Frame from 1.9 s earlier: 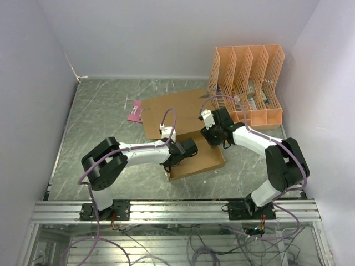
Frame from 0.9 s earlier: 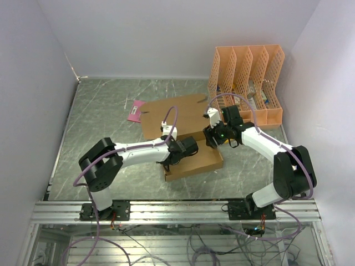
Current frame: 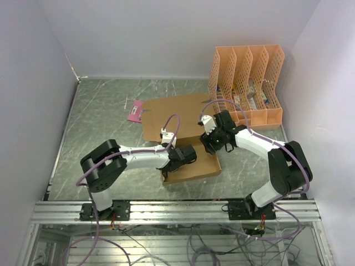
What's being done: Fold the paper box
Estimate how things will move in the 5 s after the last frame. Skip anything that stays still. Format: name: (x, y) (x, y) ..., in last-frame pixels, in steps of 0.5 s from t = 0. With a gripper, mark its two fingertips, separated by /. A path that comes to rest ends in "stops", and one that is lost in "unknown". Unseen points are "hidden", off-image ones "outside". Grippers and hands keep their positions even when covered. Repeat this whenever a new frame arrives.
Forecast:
robot's left gripper: (159, 163)/(159, 163) (155, 165)/(158, 165) (155, 165)/(161, 165) (156, 163)/(164, 163) (156, 160)/(167, 159) (142, 146)/(157, 142) (130, 138)/(141, 131) (136, 138)/(145, 132) (144, 128)/(147, 126) (146, 126)/(146, 125) (146, 125)/(146, 125)

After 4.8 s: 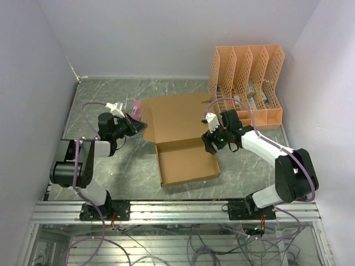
small yellow block: hidden hidden (229, 138) (229, 138) (229, 138) (230, 139) (231, 141) (234, 143) (210, 151) (184, 161) (184, 160)
robot's right gripper: (206, 150)/(215, 141) (213, 145)/(220, 134) (238, 148)/(233, 134) (235, 146)/(228, 136) (234, 144)/(228, 135) (232, 143)/(228, 136) (230, 144)/(227, 138) (237, 145)/(235, 140) (206, 152)/(204, 146) (183, 163)/(183, 158) (182, 162)/(183, 148)

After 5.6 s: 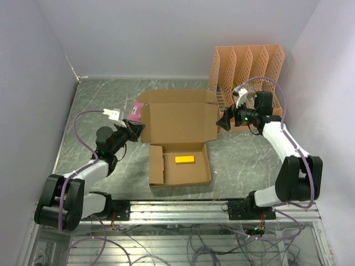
brown cardboard box: (179, 138) (179, 137) (177, 130) (174, 129) (173, 127) (175, 128) (180, 132) (183, 135) (185, 137) stops
small yellow block: (185, 160) (184, 159) (184, 150) (181, 148) (179, 142) (181, 141) (185, 145) (187, 147) stops
robot's left gripper: (144, 125)/(144, 125) (145, 124)/(145, 124) (145, 121)/(145, 121) (144, 119)/(144, 119) (143, 118)/(143, 118) (147, 118)/(147, 118) (151, 125)/(151, 125) (156, 132)/(156, 132) (157, 131)/(157, 131) (157, 122)/(157, 122) (161, 130)/(163, 130)
robot's right gripper: (216, 123)/(228, 114) (211, 120)/(216, 115) (211, 112)/(211, 112) (203, 111)/(204, 111) (198, 106)/(199, 106) (202, 109)/(203, 109) (205, 114)/(206, 113) (208, 119)/(209, 119) (205, 115)/(206, 115) (208, 114)/(209, 114) (211, 120)/(212, 120)

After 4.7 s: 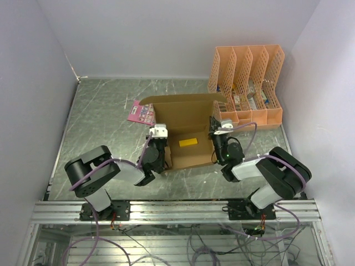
brown cardboard box: (186, 134) (187, 138) (188, 143) (189, 147) (190, 150) stops
robot's left gripper: (159, 124)/(159, 124) (161, 131)/(166, 131) (160, 135)/(167, 136) (161, 143)/(172, 148) (166, 133)/(174, 140) (178, 124)/(180, 125) (179, 145)/(181, 145) (180, 147)/(182, 148) (180, 150)/(182, 150) stops
robot's right gripper: (210, 116)/(211, 116) (210, 121)/(211, 120) (211, 125)/(212, 125) (212, 130)/(213, 129) (213, 132)/(214, 132) (213, 134)/(214, 133) (210, 134)/(221, 127) (211, 138)/(226, 124) (218, 143)/(224, 126) (224, 158)/(226, 139) (210, 153)/(210, 152)

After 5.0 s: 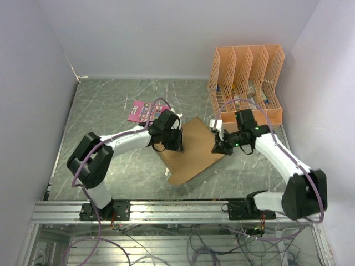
robot's left gripper: (182, 151)/(184, 152) (176, 148)/(180, 148) (163, 156)/(169, 155) (174, 151)/(178, 151) (165, 150)/(171, 149) (154, 161)/(161, 157) (155, 163)/(163, 157) (157, 163)/(165, 156) (159, 163)/(167, 156) (161, 163)/(169, 156) (164, 159)/(171, 152)
robot's right gripper: (211, 152)/(212, 151) (209, 155)/(209, 155) (207, 153)/(207, 151) (203, 158)/(203, 152) (204, 158)/(204, 150) (211, 138)/(219, 133) (214, 137)/(218, 136) (217, 137)/(220, 137) (217, 137)/(220, 137) (219, 138)/(222, 138) (220, 138)/(222, 138)

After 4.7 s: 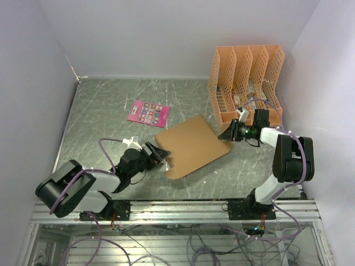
brown cardboard box: (192, 147) (193, 145) (194, 143) (194, 141) (194, 140) (194, 139) (194, 138) (194, 138) (191, 135) (189, 122) (195, 97)
robot's left gripper: (162, 159)/(170, 152) (164, 159)/(172, 152) (169, 154)/(177, 147) (172, 149)/(177, 143) (171, 148)/(176, 141) (171, 147)/(176, 139) (172, 147)/(176, 139) (172, 147)/(175, 138) (170, 147)/(173, 137) (159, 138)/(162, 126) (131, 127)/(141, 116)
robot's right gripper: (219, 138)/(222, 138) (221, 138)/(223, 138) (221, 137)/(223, 138) (222, 138)/(225, 138) (225, 132)/(233, 126) (205, 158)/(204, 135) (191, 165)/(191, 145) (191, 159)/(193, 143) (187, 152)/(189, 141) (183, 142)/(187, 131) (188, 101)/(198, 91)

